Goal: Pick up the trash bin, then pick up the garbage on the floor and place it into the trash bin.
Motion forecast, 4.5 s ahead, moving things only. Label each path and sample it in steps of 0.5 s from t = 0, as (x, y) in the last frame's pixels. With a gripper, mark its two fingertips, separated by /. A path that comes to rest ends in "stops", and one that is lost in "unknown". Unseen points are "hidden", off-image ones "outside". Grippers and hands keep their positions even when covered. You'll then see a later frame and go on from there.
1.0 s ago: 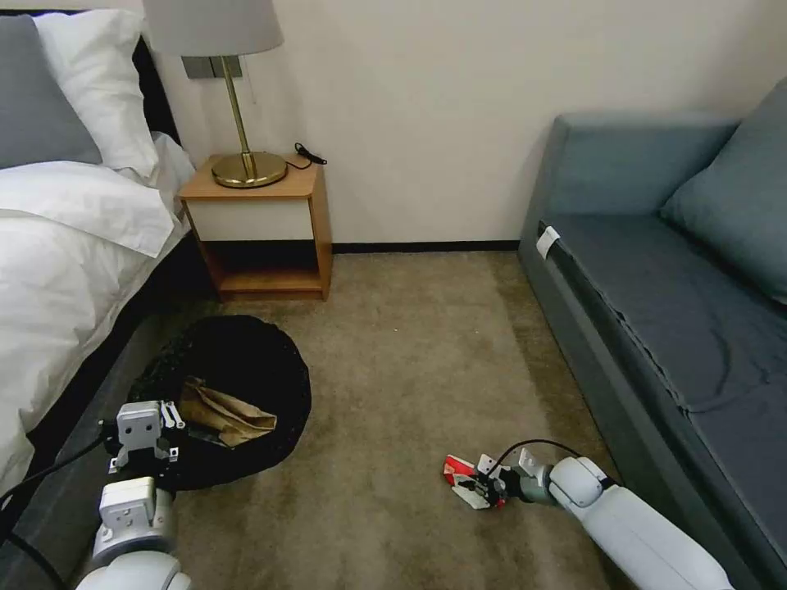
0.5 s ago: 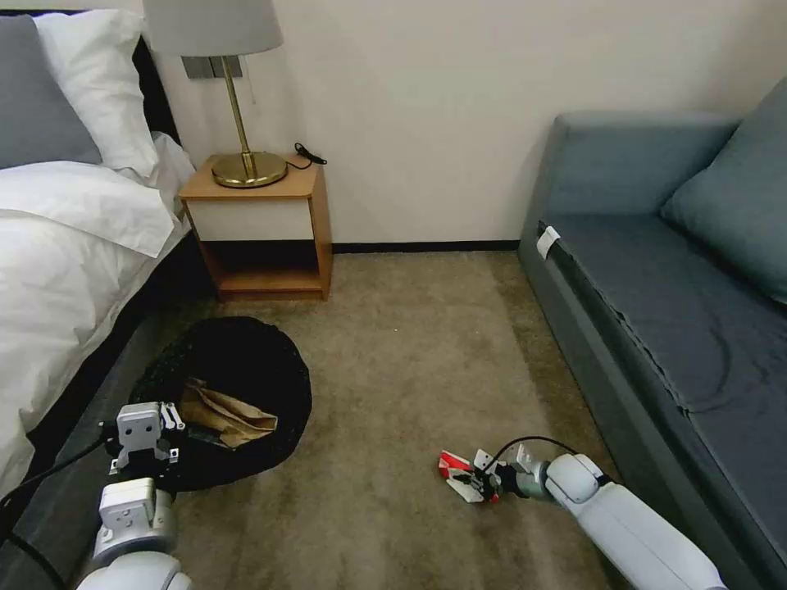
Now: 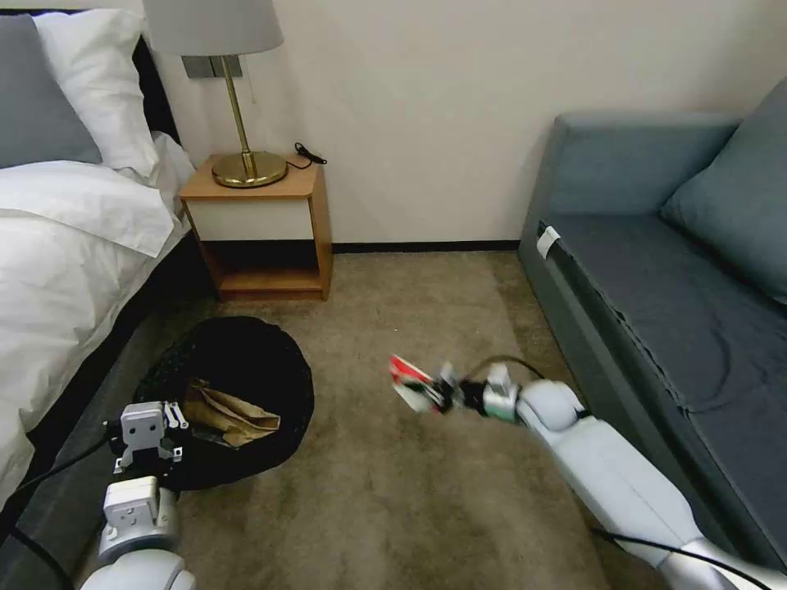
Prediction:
trash bin with black liner: (225, 403) (230, 398) (235, 392) (235, 399) (237, 406) (255, 390) (252, 396) (250, 402) stops
red and white wrapper: (417, 385) (337, 381) (257, 377) (250, 399) (242, 418) (262, 399) (260, 403) (258, 407) stops
crumpled brown paper bag: (229, 414) (237, 412) (245, 409) (249, 411) (258, 412) (272, 393) (269, 398) (266, 403) stops
robot's left gripper: (159, 382)/(162, 381) (171, 376)/(173, 376) (173, 373)/(176, 373) (173, 378)/(175, 378) (174, 409)/(176, 408) (197, 397)/(200, 394) (184, 421)/(210, 399) (137, 376)/(200, 355) (182, 355)/(243, 345) (182, 355)/(243, 345)
robot's right gripper: (403, 381)/(403, 381) (286, 361)/(286, 361) (250, 375)/(249, 375) (268, 361)/(253, 385) (353, 311)/(322, 344) (375, 327)/(342, 355) (386, 329)/(352, 354) (454, 329)/(411, 334) (464, 331)/(423, 330) (464, 331)/(422, 330)

